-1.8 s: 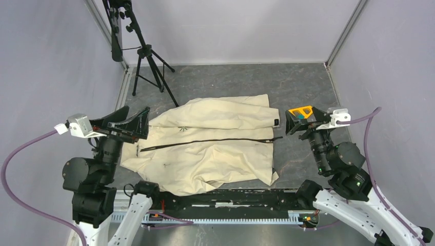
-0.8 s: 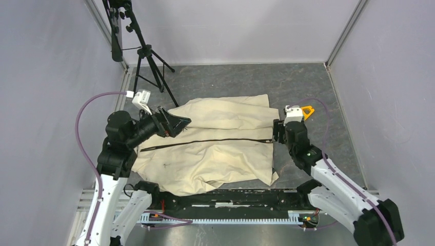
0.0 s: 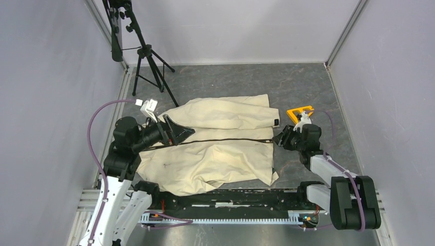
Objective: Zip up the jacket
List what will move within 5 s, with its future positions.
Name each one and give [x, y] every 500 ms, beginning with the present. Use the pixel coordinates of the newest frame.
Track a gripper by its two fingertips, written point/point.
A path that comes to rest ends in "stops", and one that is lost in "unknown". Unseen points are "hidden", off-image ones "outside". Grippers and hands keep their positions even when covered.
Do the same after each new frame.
robot's left gripper: [183, 128]/[194, 129] [184, 131]/[194, 132] [194, 139]/[203, 136] [208, 150]/[220, 145] [221, 138]/[234, 137] [238, 131]/[251, 134] [253, 136]/[265, 141] [244, 145]/[258, 150] [243, 136]/[256, 143] stops
robot's right gripper: [273, 138]/[279, 140] [274, 137]/[278, 139] [271, 137]/[274, 138] [269, 136]/[269, 136] [265, 135]/[265, 135] [267, 131]/[267, 131] [270, 133]/[270, 133] [276, 133]/[276, 133] [274, 136]/[284, 139] [272, 149]/[273, 149] [270, 148]/[271, 148]

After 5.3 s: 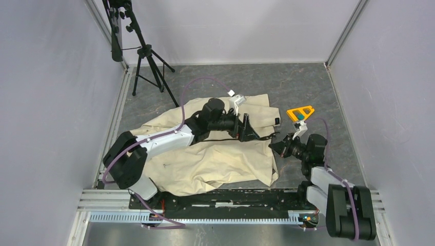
robot's left gripper: [249, 131]/[259, 137] [260, 130]/[267, 138] [254, 134]/[262, 142] [254, 134]/[262, 142] [254, 133]/[262, 142] [254, 133]/[262, 142] [254, 134]/[262, 142] [254, 134]/[263, 141] [256, 129]/[266, 136] [264, 133]/[268, 141] [267, 130]/[270, 137]
robot's right gripper: [269, 145]/[269, 145] [269, 145]/[275, 144] [272, 148]/[280, 149] [272, 154]/[276, 155] [271, 160]/[276, 160] [270, 162]/[274, 162] [268, 160]/[270, 160] [267, 150]/[271, 150] [267, 143]/[267, 143] [265, 140]/[265, 140] [265, 139]/[265, 139]

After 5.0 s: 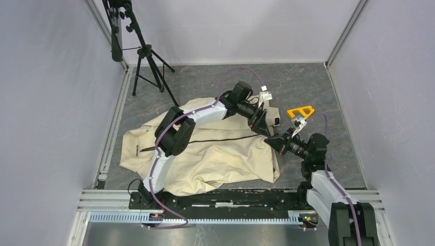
robot's left gripper: [268, 129]/[270, 137] [267, 138]/[269, 143] [260, 138]/[261, 141] [262, 138]/[262, 138] [261, 139]/[261, 139] [261, 140]/[261, 140] [262, 141]/[262, 142] [263, 138]/[262, 139] [263, 137]/[263, 138] [261, 141]/[261, 141] [256, 149]/[256, 149]
robot's right gripper: [265, 139]/[265, 139] [265, 139]/[265, 139] [265, 142]/[265, 142] [266, 142]/[266, 142] [264, 140]/[266, 139] [264, 138]/[265, 136] [265, 138]/[265, 138] [266, 136]/[266, 136] [267, 135]/[267, 135] [268, 139]/[272, 138] [272, 139]/[276, 140]

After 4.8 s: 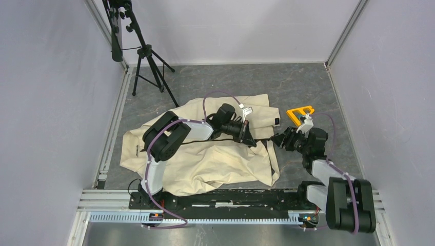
robot's left gripper: [256, 146]/[256, 146] [256, 149]/[256, 149] [256, 149]/[256, 149] [257, 146]/[257, 146] [253, 135]/[253, 135] [253, 135]/[253, 135] [252, 134]/[252, 134] [250, 130]/[250, 130] stops
robot's right gripper: [272, 138]/[278, 139] [272, 139]/[276, 140] [273, 134]/[276, 135] [276, 133]/[276, 133] [274, 131]/[282, 135] [273, 129]/[281, 136] [278, 133]/[280, 136] [288, 139]/[288, 139] [274, 127]/[291, 132] [266, 132]/[275, 132] [266, 131]/[274, 130]

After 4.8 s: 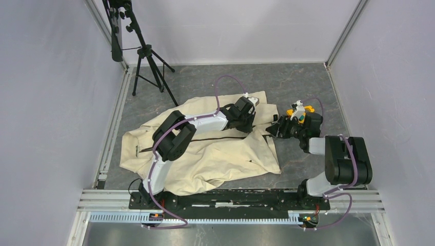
robot's left gripper: [251, 131]/[251, 131] [251, 131]/[251, 131] [251, 131]/[251, 131] [250, 132]/[250, 132] [251, 142]/[251, 142] [257, 143]/[257, 143] [256, 139]/[256, 139] [258, 139]/[258, 139] stops

